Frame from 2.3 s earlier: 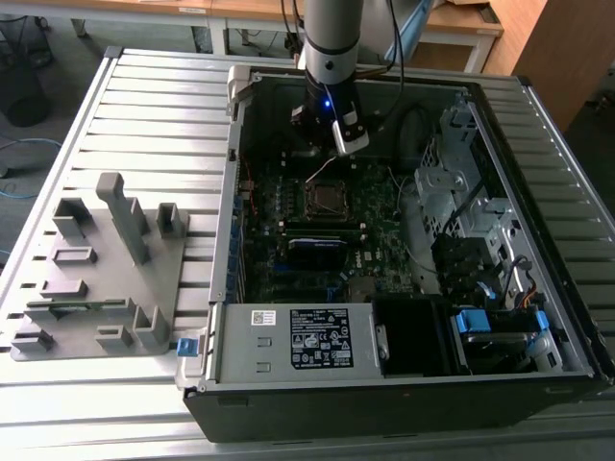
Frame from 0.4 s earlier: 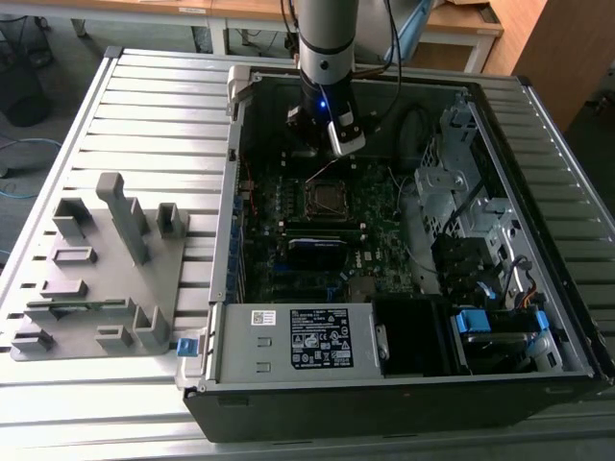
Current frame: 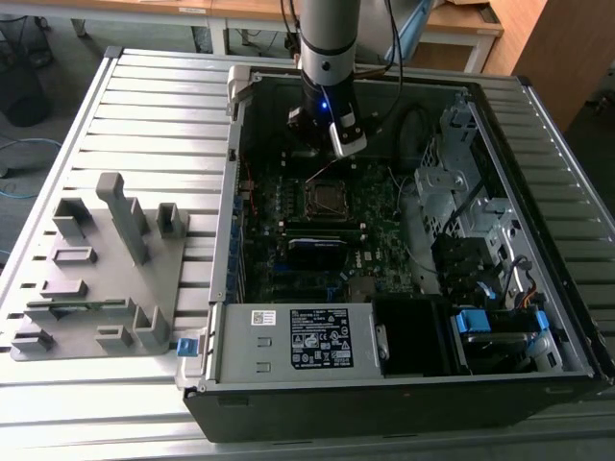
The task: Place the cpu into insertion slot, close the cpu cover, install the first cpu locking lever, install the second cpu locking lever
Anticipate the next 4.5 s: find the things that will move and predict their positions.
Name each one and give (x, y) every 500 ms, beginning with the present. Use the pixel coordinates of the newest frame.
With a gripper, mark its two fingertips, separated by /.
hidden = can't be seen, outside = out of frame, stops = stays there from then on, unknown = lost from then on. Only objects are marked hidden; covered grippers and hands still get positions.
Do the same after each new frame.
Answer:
robot gripper: (326, 158)/(331, 157) (328, 158)/(333, 157) (330, 159)/(335, 158) (331, 159)/(335, 158) (331, 162)/(336, 161) (331, 164)/(336, 163) (332, 166)/(337, 165) (332, 168)/(337, 167) stops

